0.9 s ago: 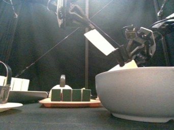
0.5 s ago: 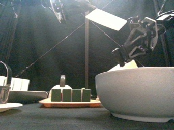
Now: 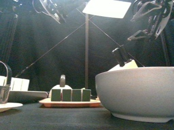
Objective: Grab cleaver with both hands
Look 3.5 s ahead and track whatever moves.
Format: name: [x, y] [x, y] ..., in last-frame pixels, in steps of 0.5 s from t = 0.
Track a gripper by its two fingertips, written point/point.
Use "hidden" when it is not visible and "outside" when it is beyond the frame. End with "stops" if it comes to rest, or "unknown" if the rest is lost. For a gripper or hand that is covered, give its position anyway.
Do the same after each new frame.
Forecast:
white cleaver with dark handle: [103, 8] [96, 21] [96, 22] [103, 24] [109, 23] [112, 24] [120, 26] [120, 41]
robot's left gripper: [83, 1]/outside [75, 12]/[73, 5] [75, 12]/[72, 4] [81, 14]/[79, 6] [85, 13]/[84, 4] [87, 12]/[86, 3] [89, 18]/[87, 8] [88, 33]/[87, 24]
robot's right gripper: [135, 17]/[131, 36] [132, 10]/[131, 32] [135, 19]/[143, 35] [136, 3]/[135, 26] [138, 3]/[130, 29] [139, 14]/[133, 33] [142, 21]/[141, 23] [144, 37]/[143, 39]

